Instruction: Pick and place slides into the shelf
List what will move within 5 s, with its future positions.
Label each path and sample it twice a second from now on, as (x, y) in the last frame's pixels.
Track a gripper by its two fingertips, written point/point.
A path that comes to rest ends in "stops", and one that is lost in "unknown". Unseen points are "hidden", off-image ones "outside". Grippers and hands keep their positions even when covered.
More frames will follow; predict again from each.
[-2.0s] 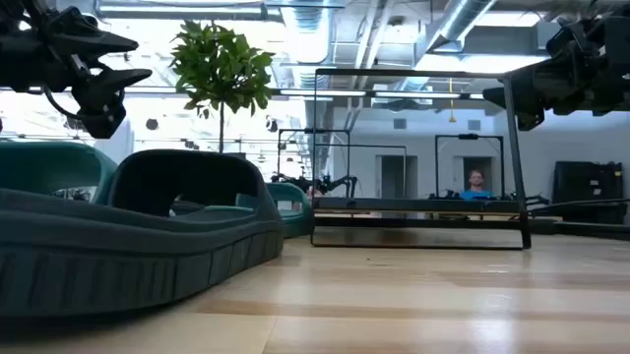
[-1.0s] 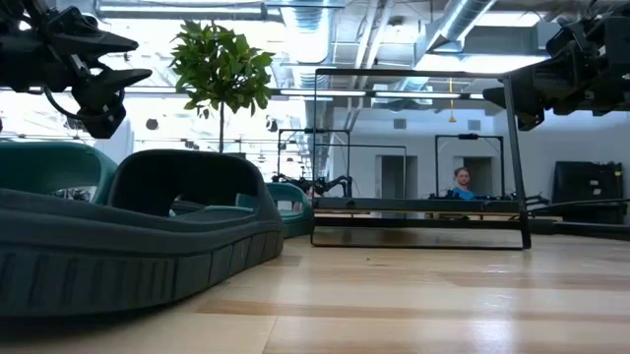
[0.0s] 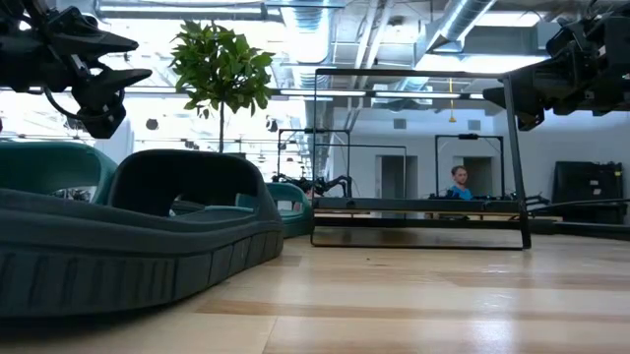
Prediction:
robot's left gripper: (150, 72)/(139, 49) (164, 89)/(162, 71) (166, 89)/(165, 70) outside outside outside outside outside outside outside outside

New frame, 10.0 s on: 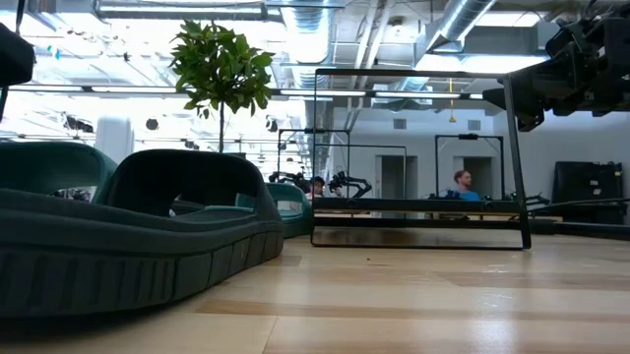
teal slide sandal: (51, 195) (52, 192) (53, 189) (53, 187) (53, 186) (53, 186) (51, 185) (40, 180) (35, 175) (37, 161) (42, 142)

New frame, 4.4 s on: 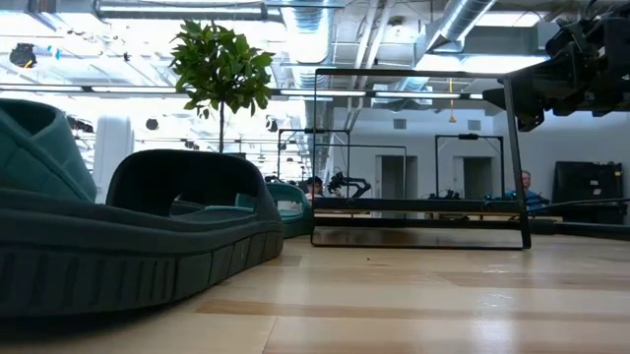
teal slide sandal: (35, 165) (41, 146) (46, 126) (57, 102) (116, 60) (155, 69) (57, 118) (54, 126) (52, 134) stops
black slide sandal: (133, 236) (133, 238) (133, 241) (136, 238) (136, 229) (135, 243) (134, 258) stops

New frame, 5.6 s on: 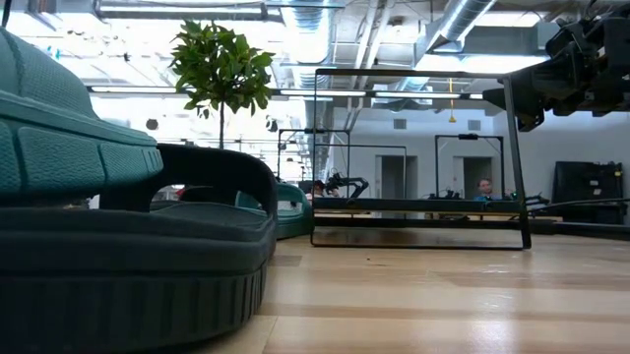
teal slide sandal: (51, 138) (51, 138) (51, 138) (51, 138) (51, 138) (51, 138) (49, 141) hidden hidden (103, 5) hidden
black slide sandal: (134, 258) (134, 258) (134, 258) (134, 258) (134, 258) (134, 258) (134, 261) (134, 251) (135, 242) stops
robot's left gripper: outside outside outside (29, 71)/outside (41, 60)/outside (39, 70)/outside outside outside outside outside outside

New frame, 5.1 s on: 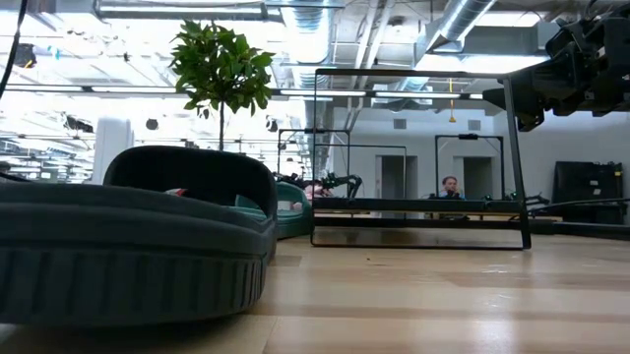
teal slide sandal: hidden hidden (389, 11) (380, 57) (388, 118) (392, 136) (394, 140) (395, 139) (397, 138) (399, 138) (403, 136)
robot's left gripper: outside outside outside (368, 11)/(368, 11) (367, 65)/(367, 65) (367, 82)/(368, 82) (366, 86)/(366, 86) (373, 79)/(373, 79) (369, 83)/(369, 83) (370, 82)/(370, 82) (370, 77)/(370, 77)

